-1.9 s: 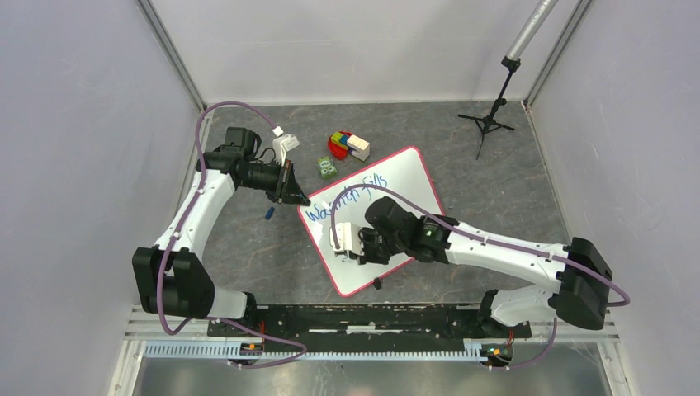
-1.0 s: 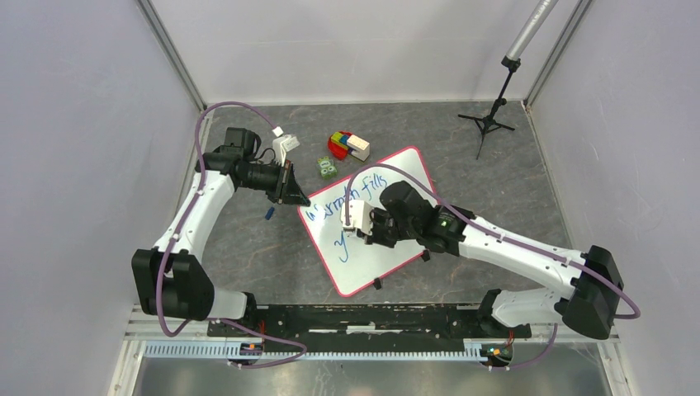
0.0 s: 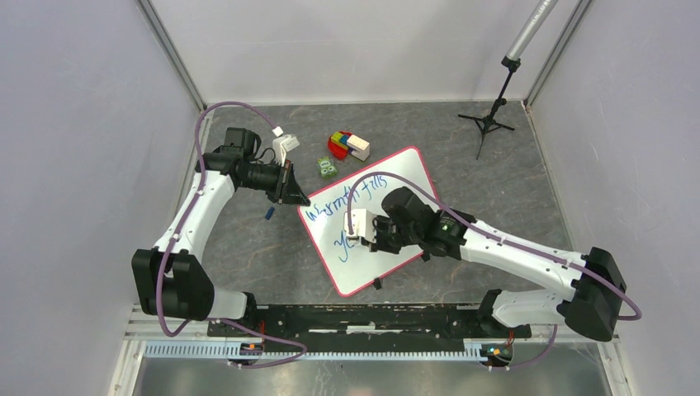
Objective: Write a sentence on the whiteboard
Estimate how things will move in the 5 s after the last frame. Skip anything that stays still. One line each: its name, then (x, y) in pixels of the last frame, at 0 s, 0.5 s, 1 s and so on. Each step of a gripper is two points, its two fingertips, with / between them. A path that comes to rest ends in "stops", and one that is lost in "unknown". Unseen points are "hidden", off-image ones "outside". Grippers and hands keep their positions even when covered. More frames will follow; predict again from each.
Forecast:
white marker pen: (366, 243) (364, 238) (362, 233) (364, 231) (368, 236) (370, 238) (373, 229) (374, 228) (376, 227) (379, 229) (383, 235)
robot's right gripper: (369, 241)/(369, 239) (367, 234)/(367, 232) (365, 233)/(365, 231) (366, 232)/(366, 229) (370, 234)/(371, 232) (374, 239)/(374, 236) (375, 230)/(375, 228) (377, 236)/(377, 233) (380, 231)/(381, 229) (378, 228)/(379, 226) (384, 233)/(384, 231)

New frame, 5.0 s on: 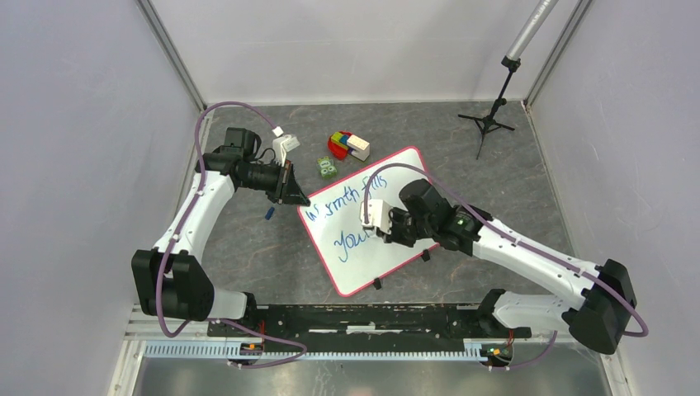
white marker pen: (383, 235) (382, 232) (389, 222) (395, 224) (402, 228) (405, 227) (404, 221) (400, 219) (397, 222) (400, 224) (397, 206)
robot's right gripper: (384, 234)/(384, 232) (384, 234)/(384, 231) (385, 223)/(385, 220) (390, 221)/(391, 219) (402, 226)/(403, 223) (404, 229)/(404, 226) (401, 222)/(401, 220) (398, 217)/(399, 215) (394, 222)/(395, 220) (399, 227)/(399, 225) (395, 207)/(396, 205)

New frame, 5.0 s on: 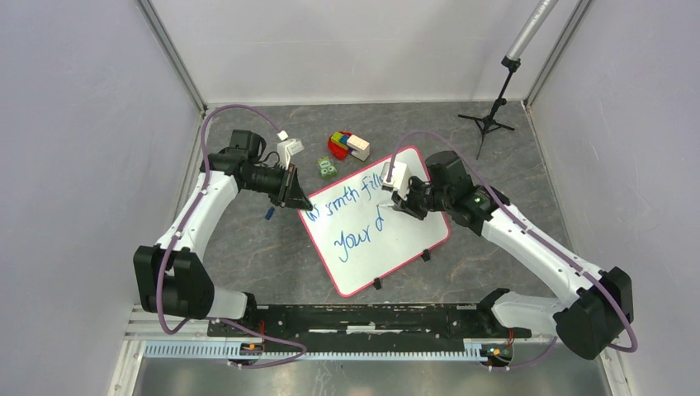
white marker pen: (397, 205) (400, 214) (403, 223) (406, 220) (407, 212) (405, 211) (404, 216) (406, 219) (407, 211) (410, 217) (409, 210)
robot's right gripper: (395, 204)/(396, 202) (395, 202)/(396, 200) (401, 222)/(401, 220) (403, 222)/(404, 220) (404, 212)/(405, 210) (403, 212)/(403, 209) (401, 218)/(402, 216) (405, 218)/(406, 215) (405, 210)/(405, 208) (408, 218)/(409, 215) (407, 209)/(407, 207)

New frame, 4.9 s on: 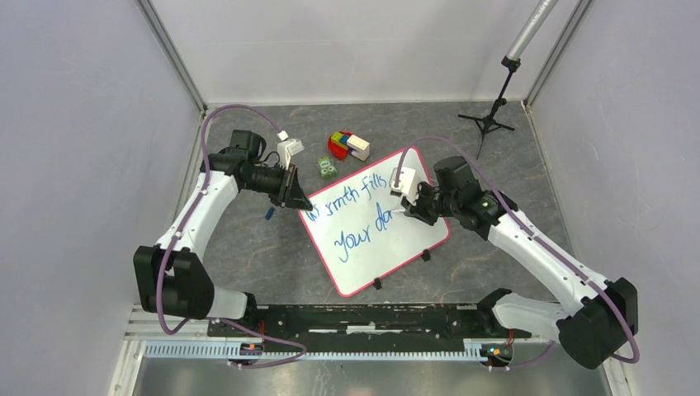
white marker pen: (408, 210) (413, 207) (414, 204) (415, 201) (416, 211) (412, 223) (408, 221) (417, 219) (421, 219) (420, 205) (427, 194)
robot's left gripper: (311, 207)/(312, 207) (311, 207)/(312, 207) (311, 206)/(312, 207) (311, 206)/(312, 207) (311, 206)/(312, 207) (311, 206)/(312, 207) (311, 206)/(313, 207) (311, 206)/(313, 207) (311, 206)/(313, 207) (304, 190)/(315, 197) (244, 180)/(259, 185)
robot's right gripper: (406, 210)/(407, 208) (411, 211)/(411, 208) (411, 209)/(412, 207) (412, 199)/(413, 196) (415, 211)/(416, 209) (412, 228)/(412, 226) (403, 219)/(404, 217) (421, 220)/(422, 218) (422, 221)/(423, 219) (415, 204)/(416, 202) (428, 190)/(429, 189)

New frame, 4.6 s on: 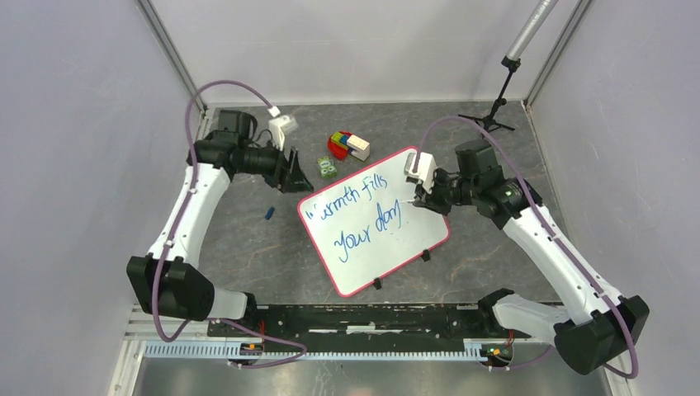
white marker pen: (420, 201) (429, 193) (433, 190) (440, 190) (445, 195) (447, 208) (443, 223) (434, 235) stops
blue marker cap: (269, 213) (269, 213) hidden hidden hidden (313, 127) hidden hidden hidden hidden hidden
robot's left gripper: (300, 180)/(312, 188) (246, 193)/(261, 198) (259, 214)/(272, 220) (262, 212)/(269, 216) (265, 211)/(267, 212) (277, 129)/(279, 130) (365, 210)/(366, 213) (390, 222)/(391, 225) (390, 228)/(390, 231) (394, 236)/(394, 239) (395, 239)/(395, 241)
robot's right gripper: (415, 201)/(415, 199) (429, 191)/(430, 189) (433, 189)/(435, 188) (440, 189)/(441, 188) (445, 194)/(447, 192) (449, 205)/(450, 204) (444, 223)/(445, 221) (435, 234)/(436, 232) (430, 235)/(430, 234) stops

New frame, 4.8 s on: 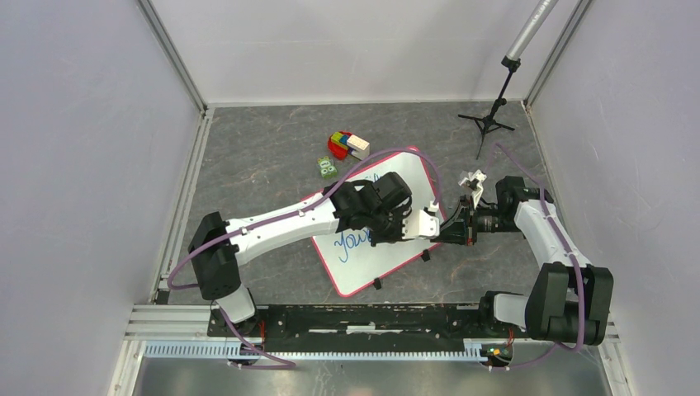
white marker pen: (430, 238) (428, 238) (427, 238) (425, 238) (420, 237) (411, 235) (407, 233) (406, 231) (403, 228) (400, 228) (396, 204)
robot's left gripper: (395, 238)/(395, 241) (395, 239)/(394, 241) (394, 239)/(394, 242) (395, 239)/(395, 242) (399, 236)/(399, 239) (389, 237)/(389, 239) (388, 239)/(388, 241) (395, 216)/(397, 231) (384, 215)/(385, 236) (388, 232)/(388, 234) (388, 228)/(389, 229)
robot's right gripper: (430, 236)/(430, 234) (429, 236)/(429, 234) (428, 236)/(428, 235) (427, 237)/(427, 236) (421, 233)/(421, 232) (406, 234)/(406, 233) (403, 236)/(403, 235) (405, 230)/(405, 228) (403, 228)/(403, 227) (400, 227)/(400, 226) (401, 221)/(401, 216)

